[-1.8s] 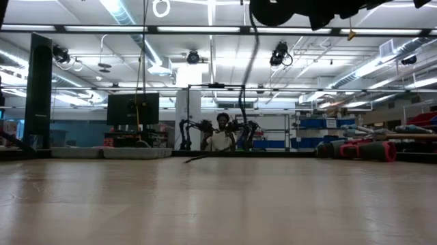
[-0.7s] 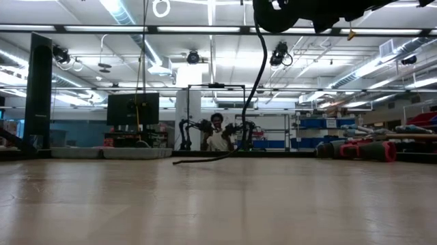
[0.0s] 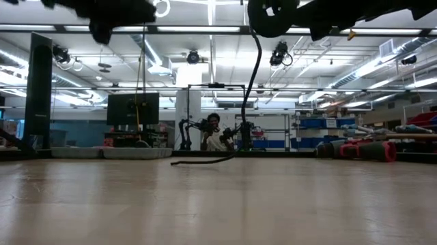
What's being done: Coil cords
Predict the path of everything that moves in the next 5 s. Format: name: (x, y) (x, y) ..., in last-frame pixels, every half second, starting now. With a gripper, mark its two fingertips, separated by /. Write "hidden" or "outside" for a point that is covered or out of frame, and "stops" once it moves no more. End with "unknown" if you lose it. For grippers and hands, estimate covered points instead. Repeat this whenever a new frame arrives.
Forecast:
black spool: (272, 14) (259, 13) (250, 12) (248, 10) (248, 7) (248, 5) (248, 2) (248, 6) (244, 20) (244, 41) (250, 54)
black cord: (244, 103) (233, 102) (223, 100) (214, 98) (213, 95) (213, 93) (209, 91) (209, 93) (223, 96) (229, 96) (228, 95)
robot's left gripper: (156, 17)/(156, 9) (167, 61)/(169, 54) (204, 58)/(208, 53) (215, 63)/(223, 59) (220, 74)/(228, 73) (224, 76)/(231, 75) (224, 77)/(230, 77) (229, 77)/(229, 77) (249, 65)/(249, 65) (258, 57)/(258, 57) (251, 40)/(251, 40)
robot's right gripper: (289, 17)/(289, 17) (281, 16)/(281, 16) (264, 18)/(264, 18) (263, 15)/(263, 15) (263, 12)/(263, 12) (263, 9)/(263, 9) (263, 6)/(263, 6) (263, 8)/(263, 8) (255, 27)/(255, 27) (258, 38)/(258, 38) (267, 64)/(267, 64)

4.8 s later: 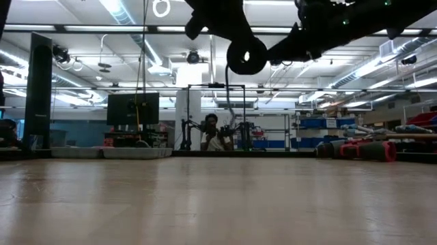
black spool: (247, 56) (256, 52) (266, 48) (275, 43) (279, 36) (278, 39) (277, 42) (276, 44) (275, 41) (274, 38) (271, 39)
black cord: (228, 95) (229, 94) (230, 92) (232, 89) (238, 78) (238, 81) (238, 85) (238, 88) (236, 85) stops
robot's left gripper: (255, 44)/(255, 44) (242, 42)/(242, 42) (246, 35)/(247, 35) (242, 51)/(245, 50) (238, 50)/(241, 49) (222, 85)/(226, 84) (219, 94)/(225, 92) (217, 94)/(224, 92) (216, 100)/(223, 98) (219, 99)/(219, 99) (225, 102)/(225, 102)
robot's right gripper: (263, 57)/(263, 57) (274, 60)/(274, 60) (289, 40)/(289, 40) (290, 38)/(290, 39) (295, 32)/(295, 32) (295, 36)/(295, 36) (291, 36)/(291, 36) (293, 40)/(293, 40) (291, 35)/(291, 35) (290, 34)/(290, 34) (282, 31)/(282, 31)

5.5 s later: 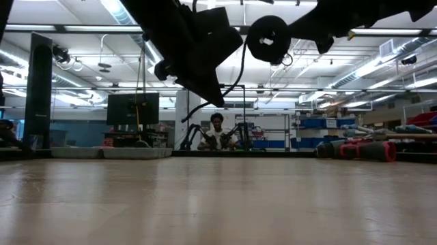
black spool: (268, 39) (258, 30) (253, 46) (253, 54) (256, 62) (258, 66) (260, 70) (260, 75) (262, 79) (270, 83) (284, 88)
black cord: (233, 86) (237, 79) (235, 83) (240, 81) (248, 75) (253, 71) (258, 73) (261, 75) (263, 76) (269, 78) (279, 80)
robot's left gripper: (221, 105)/(221, 105) (239, 87)/(239, 87) (242, 86)/(242, 86) (254, 79)/(254, 79) (265, 65)/(265, 65) (270, 58)/(270, 58) (275, 67)/(275, 67) (278, 66)/(278, 66) (278, 66)/(278, 66) (283, 67)/(284, 67) (287, 62)/(288, 62)
robot's right gripper: (285, 33)/(285, 33) (275, 24)/(275, 24) (267, 39)/(267, 39) (267, 42)/(267, 42) (272, 55)/(272, 55) (273, 56)/(273, 56) (274, 58)/(274, 58) (269, 63)/(269, 63) (269, 66)/(269, 66) (272, 72)/(272, 72) (274, 75)/(274, 75)

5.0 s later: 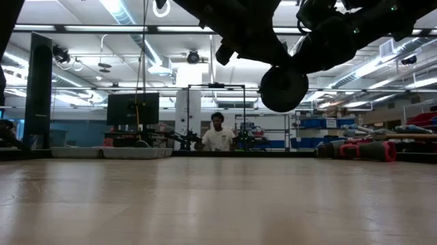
black spool: (284, 88) (279, 144) (278, 153) stops
black cord: (279, 80) (295, 93) (309, 133) (319, 161) (319, 161) (319, 161) (317, 161) stops
robot's left gripper: (287, 62)/(288, 62) (288, 64)/(289, 63) (274, 83)/(280, 81) (255, 106)/(263, 105) (257, 121)/(263, 116) (256, 133)/(261, 123) (254, 132)/(259, 121) (258, 130)/(263, 117) (254, 124)/(260, 117) (236, 142)/(242, 135) (241, 142)/(247, 135)
robot's right gripper: (274, 75)/(274, 75) (276, 76)/(276, 76) (294, 105)/(293, 103) (300, 123)/(302, 121) (297, 121)/(299, 125) (298, 134)/(300, 139) (285, 138)/(286, 145) (274, 131)/(275, 137) (283, 138)/(286, 143) (284, 141)/(287, 144) (287, 142)/(288, 147)

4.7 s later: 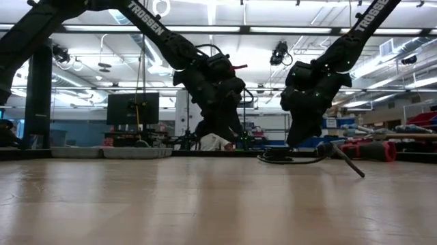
black spool: (278, 154) (274, 154) (272, 154) (269, 154) (266, 154) (265, 154) (265, 154) (264, 154) (262, 154) (263, 150) (265, 140)
robot's left gripper: (236, 144)/(242, 137) (240, 142)/(246, 134) (244, 139)/(251, 130) (245, 139)/(253, 130) (244, 139)/(252, 128) (239, 146)/(247, 136) (242, 152)/(251, 142) (245, 158)/(254, 149) (252, 156)/(261, 146) (252, 156)/(260, 149) (260, 149)/(260, 149)
robot's right gripper: (289, 143)/(291, 147) (288, 144)/(290, 148) (279, 138)/(281, 142) (279, 146)/(280, 151) (276, 144)/(275, 149) (275, 139)/(274, 144) (289, 138)/(290, 147) (280, 132)/(280, 141) (281, 137)/(280, 145) (275, 137)/(274, 146) (277, 135)/(275, 145)

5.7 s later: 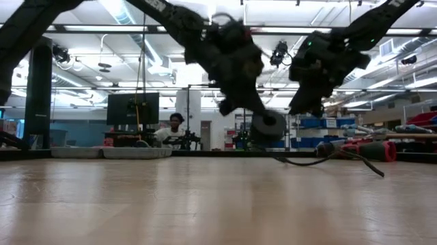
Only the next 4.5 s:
black spool: (268, 127) (275, 81) (286, 37) hidden hidden hidden hidden hidden hidden (288, 0)
black cord: (310, 163) (290, 159) (276, 147) (279, 128) (287, 111) (290, 106) (289, 108) (286, 110) (283, 113) (288, 140)
robot's left gripper: (266, 115)/(266, 115) (268, 65)/(268, 65) (279, 19)/(279, 19) outside outside outside outside outside outside outside
robot's right gripper: (291, 108)/(291, 115) (302, 93)/(301, 100) (300, 93)/(297, 98) (301, 78)/(298, 78) (305, 41)/(303, 41) (299, 29)/(296, 29) (291, 27)/(289, 28) (287, 20)/(285, 20) (280, 20)/(280, 20) (304, 32)/(304, 32)

